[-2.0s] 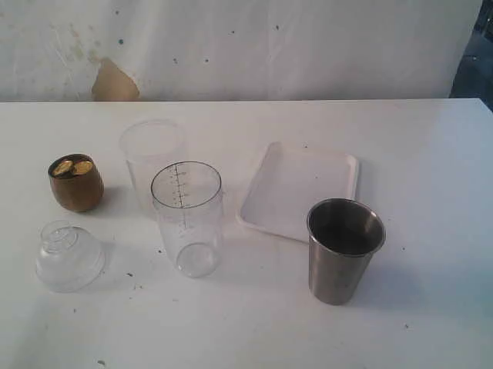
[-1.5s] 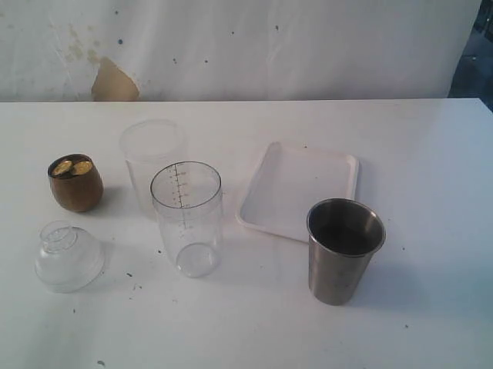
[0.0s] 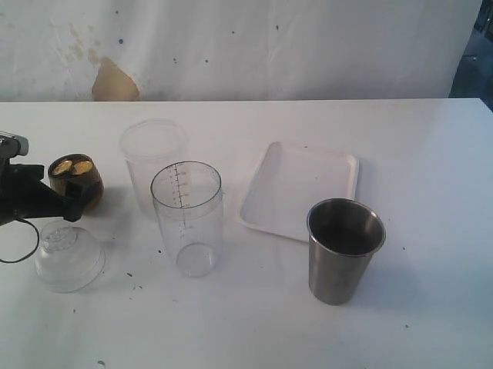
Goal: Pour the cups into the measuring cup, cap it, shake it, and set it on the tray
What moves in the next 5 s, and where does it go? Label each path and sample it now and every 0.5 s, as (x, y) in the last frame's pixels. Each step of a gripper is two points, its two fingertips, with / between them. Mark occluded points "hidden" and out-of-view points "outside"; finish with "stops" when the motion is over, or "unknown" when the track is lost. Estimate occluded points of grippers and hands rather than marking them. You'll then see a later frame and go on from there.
wooden cup: (76, 183) (76, 183) (76, 183) (77, 183) (73, 181) (62, 137) (86, 92) (135, 97) (152, 106) (158, 114) (165, 118)
gold coins and brown pieces: (73, 170) (73, 170) (73, 170) (74, 170) (69, 168) (56, 125) (83, 84) (139, 100) (157, 113) (164, 121) (171, 125)
robot's left gripper: (32, 213)/(88, 222) (41, 212)/(94, 221) (49, 203)/(100, 209) (48, 202)/(100, 208) (57, 206)/(96, 209) (49, 156)/(89, 165) (62, 96)/(104, 116) (141, 108)/(168, 152) (152, 110)/(175, 155) (157, 116)/(174, 164) (179, 119)/(183, 172)

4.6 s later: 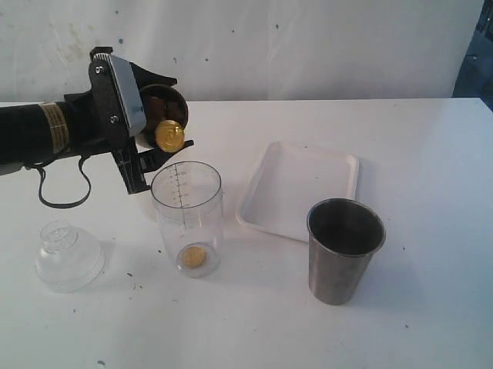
wooden cup: (159, 115) (166, 119) (173, 123) (175, 124) (174, 121) (176, 119) (179, 118) (183, 118) (185, 116) stops
gold coins and brown pieces: (166, 123) (172, 126) (179, 129) (181, 129) (180, 127) (181, 128) (183, 132) (185, 136) (186, 138) (188, 141) (190, 164)
robot's left gripper: (160, 116)/(175, 165) (179, 119)/(183, 172) (186, 119)/(180, 170) (188, 121)/(177, 169) (188, 118)/(174, 164) (190, 118)/(173, 162) (195, 114)/(177, 157) (200, 127)/(178, 164) (203, 130)/(178, 162) (209, 132)/(181, 159) (210, 136)/(180, 156)

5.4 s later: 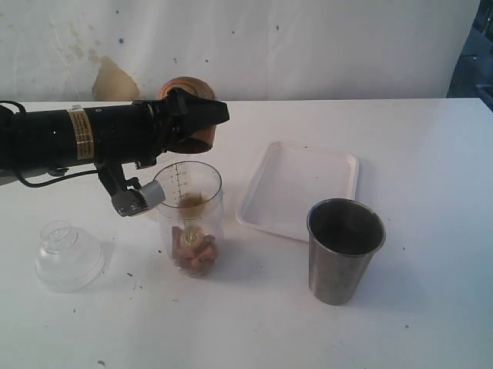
wooden cup: (188, 115) (187, 112) (128, 32) (40, 70) (29, 141) (54, 180) (67, 194) (42, 187) (73, 181) (74, 176) (74, 174)
robot's left gripper: (210, 137)/(180, 156) (209, 131)/(180, 154) (123, 52)/(165, 89) (34, 114)/(84, 109) (29, 195)/(77, 190) (39, 213)/(84, 210) (34, 207)/(93, 201) (26, 182)/(90, 179) outside/(68, 134) (17, 151)/(39, 150) (16, 173)/(16, 173)

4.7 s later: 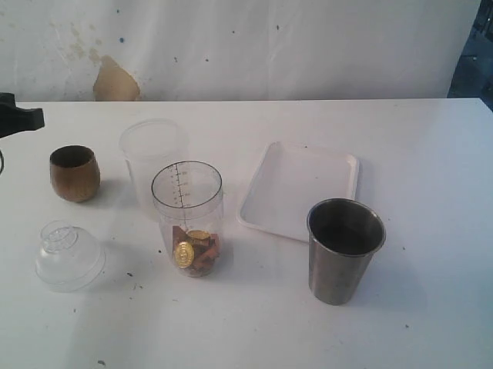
robot's left gripper: (20, 150)/(21, 150) outside outside outside outside outside outside stops
robot's right gripper: outside outside outside outside outside outside outside outside outside outside (348, 267)/(409, 226)

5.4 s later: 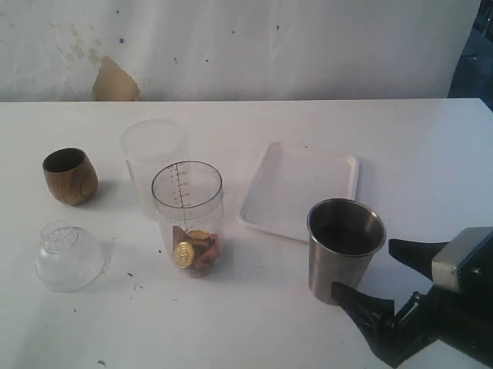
steel cup: (344, 250) (344, 250) (344, 250) (334, 248) (329, 250) (295, 150) (261, 129) (233, 111) (228, 106) (216, 99) (214, 100)
robot's right gripper: (330, 289)/(382, 245) (312, 288)/(354, 245) (300, 272)/(337, 228) (295, 263)/(322, 228) (290, 268)/(315, 231) (252, 168)/(280, 136) (218, 112)/(248, 76) (207, 139)/(228, 95) (207, 139)/(221, 90) (196, 129)/(208, 78) (196, 130)/(204, 77)

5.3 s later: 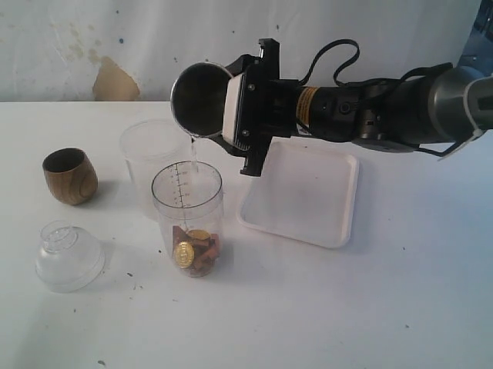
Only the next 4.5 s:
steel cup: (213, 101) (211, 106) (210, 109) (210, 108) (208, 94) (207, 78) (206, 60) (224, 52) (317, 67) (409, 83)
gold coins and brown pieces: (195, 251) (195, 251) (195, 251) (195, 249) (195, 247) (195, 246) (194, 244) (194, 242) stops
robot's right gripper: (196, 131)/(203, 78) (197, 137)/(200, 83) (199, 136)/(198, 82) (201, 136)/(196, 82) (197, 115)/(191, 60) (198, 103)/(191, 47) (197, 80)/(189, 19) (190, 77)/(195, 15) (224, 41)/(261, 31) (365, 81)/(401, 69)

